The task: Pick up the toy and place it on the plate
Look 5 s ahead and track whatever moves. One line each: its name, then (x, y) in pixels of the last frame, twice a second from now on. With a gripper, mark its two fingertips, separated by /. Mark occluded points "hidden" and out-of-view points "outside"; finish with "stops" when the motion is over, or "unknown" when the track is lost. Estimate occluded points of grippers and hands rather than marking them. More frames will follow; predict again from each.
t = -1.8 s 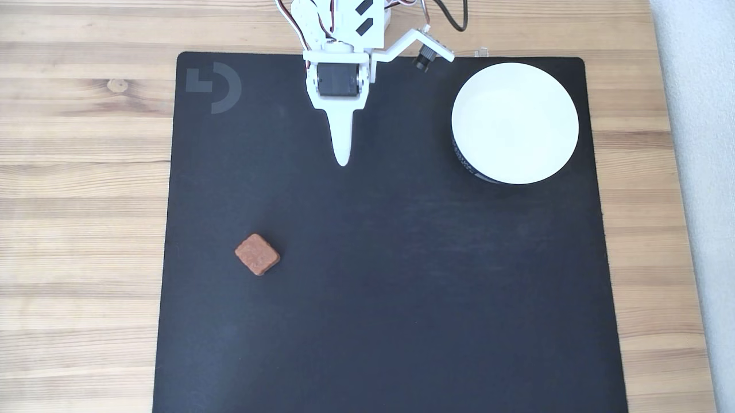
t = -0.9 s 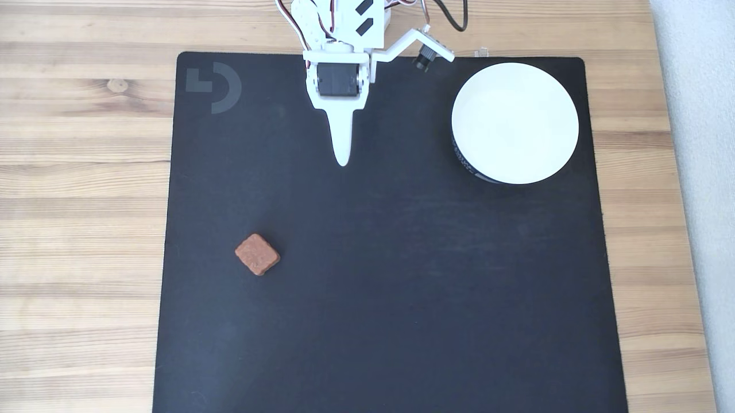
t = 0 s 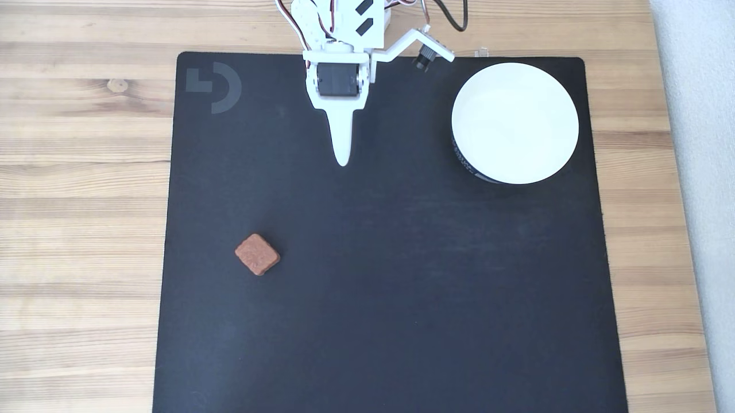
gripper: (343, 164)/(343, 164) (343, 164)/(343, 164) (343, 164)/(343, 164) (334, 164)/(334, 164) (282, 159)/(282, 159) (226, 211)/(226, 211) (210, 240)/(210, 240) (252, 269)/(252, 269) (252, 257)/(252, 257) (259, 241)/(239, 274) (260, 239)/(237, 273)

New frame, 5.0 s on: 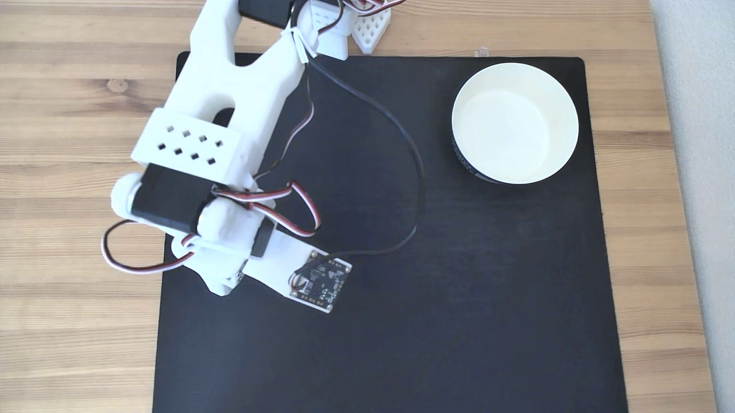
brown toy block: hidden hidden hidden hidden hidden hidden (288, 286) (359, 253) (465, 195) (539, 117) (509, 108)
gripper: (260, 239)/(237, 273) (266, 238)/(231, 259) (264, 240)/(231, 263) (271, 236)/(241, 260) (282, 238)/(255, 261) (277, 239)/(269, 245) (272, 272)/(262, 281) (389, 276)/(377, 287) (474, 199)/(471, 206) (548, 110)/(550, 116) (506, 113)/(507, 118)

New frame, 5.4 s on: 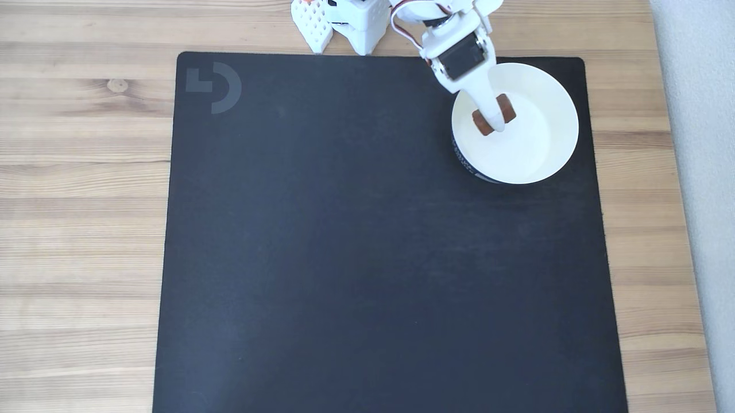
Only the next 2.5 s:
brown toy block: (494, 115) (488, 154) (526, 155) stops
gripper: (503, 113)/(503, 118) (503, 114)/(505, 126) (500, 120)/(500, 120) (387, 164)/(387, 164) (349, 172)/(349, 172) (349, 164)/(349, 164)

